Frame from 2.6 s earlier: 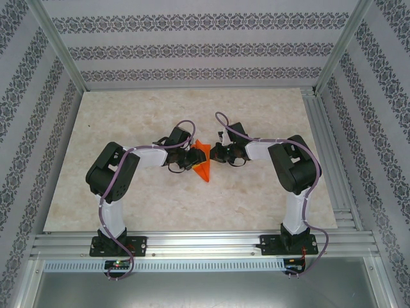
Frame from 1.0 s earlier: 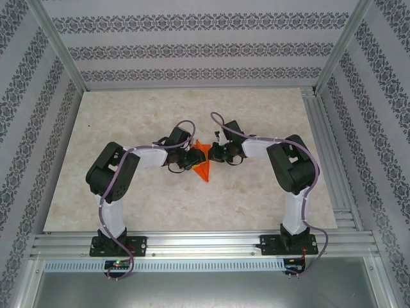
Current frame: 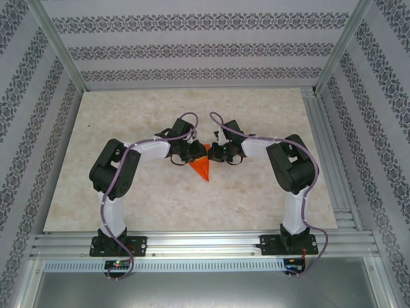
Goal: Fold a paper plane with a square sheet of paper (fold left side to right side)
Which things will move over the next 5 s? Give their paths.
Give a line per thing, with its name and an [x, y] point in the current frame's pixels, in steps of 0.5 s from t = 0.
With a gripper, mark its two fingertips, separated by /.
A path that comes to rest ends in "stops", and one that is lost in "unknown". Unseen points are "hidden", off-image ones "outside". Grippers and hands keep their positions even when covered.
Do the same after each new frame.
robot's right gripper: [208, 159]/[208, 159] [207, 159]/[207, 159] [206, 157]/[210, 158] [206, 169]/[208, 170] [199, 172]/[201, 173] [199, 174]/[202, 174] [199, 176]/[202, 176] [200, 177]/[202, 177] [205, 184]/[207, 185] [203, 175]/[205, 175] [206, 175]/[208, 175]

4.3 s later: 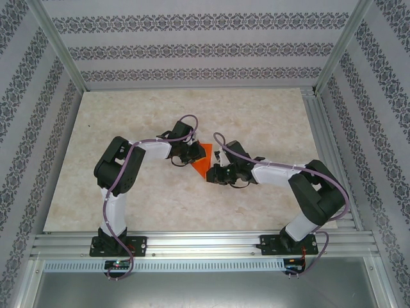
robot's left gripper: [202, 159]/[204, 157] [202, 159]/[204, 157] [202, 158]/[205, 157] [202, 158]/[205, 157] [202, 158]/[205, 156] [204, 154]/[207, 153] [206, 150]/[210, 148] [206, 142]/[210, 139] [201, 131]/[205, 129] [186, 124]/[191, 122] [206, 152]/[211, 150]

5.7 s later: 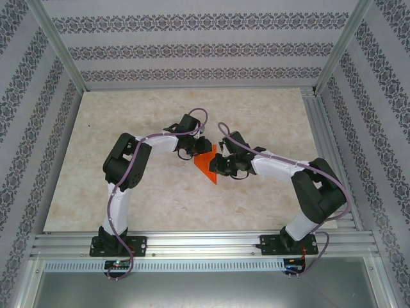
robot's left gripper: [206, 152]/[210, 150] [206, 152]/[210, 150] [206, 152]/[210, 150] [206, 152]/[209, 150] [206, 152]/[209, 150] [206, 152]/[209, 150] [206, 152]/[209, 150] [205, 151]/[209, 150] [205, 151]/[209, 150] [205, 151]/[209, 150] [202, 143]/[210, 140]
robot's right gripper: [209, 170]/[211, 171] [206, 168]/[208, 169] [212, 174]/[213, 174] [216, 176]/[218, 176] [207, 163]/[208, 163] [207, 166]/[208, 167] [211, 173]/[212, 174] [210, 177]/[211, 177] [212, 180]/[213, 180] [215, 184]/[216, 185] [223, 175]/[230, 177]

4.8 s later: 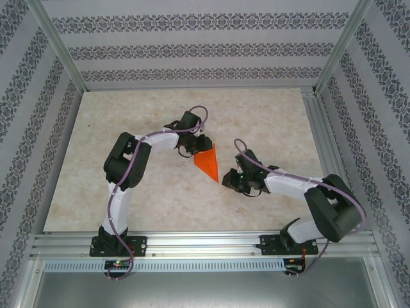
orange paper sheet: [206, 160] [207, 159] [207, 159] [208, 155] [212, 138] [216, 132] [218, 132] [218, 136] [216, 145] [209, 159] [209, 165]
robot's left gripper: [204, 150]/[210, 148] [194, 133]/[201, 130] [202, 154]/[207, 149] [208, 149]/[209, 148] [209, 126]/[209, 125] [215, 122]/[215, 121] [215, 122]/[216, 121] [201, 125]/[208, 120] [141, 131]/[156, 123] [126, 141]/[143, 130] [135, 144]/[152, 134]
robot's right gripper: [223, 184]/[227, 186] [219, 163]/[227, 165] [224, 164]/[231, 167] [228, 164]/[237, 168] [225, 151]/[233, 156] [218, 148]/[222, 154] [218, 149]/[219, 150] [224, 153]/[224, 153] [229, 164]/[230, 163] [217, 169]/[217, 167] [202, 192]/[211, 178]

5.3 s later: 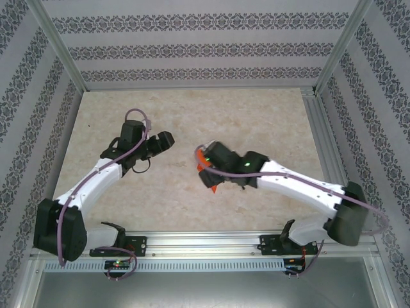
orange paper sheet: [209, 167] [209, 167] [211, 166] [213, 165] [216, 165] [215, 166] [216, 168] [217, 169] stops
robot's left gripper: [158, 148]/[172, 140] [187, 161]/[197, 155] [203, 158]/[204, 158] [206, 156]/[207, 156] [209, 156]/[209, 156] [207, 157]/[209, 156] [188, 149]/[198, 149] [206, 182]/[217, 187] [208, 183]/[219, 188] [206, 185]/[215, 190] [207, 187]/[214, 190]
robot's right gripper: [205, 176]/[222, 165] [233, 163]/[247, 167] [235, 165]/[244, 169] [226, 162]/[231, 165] [222, 159]/[226, 161] [223, 159]/[224, 160] [222, 164]/[222, 164] [223, 162]/[223, 162] [222, 165]/[222, 165] [222, 166]/[222, 166] [222, 167]/[226, 169]

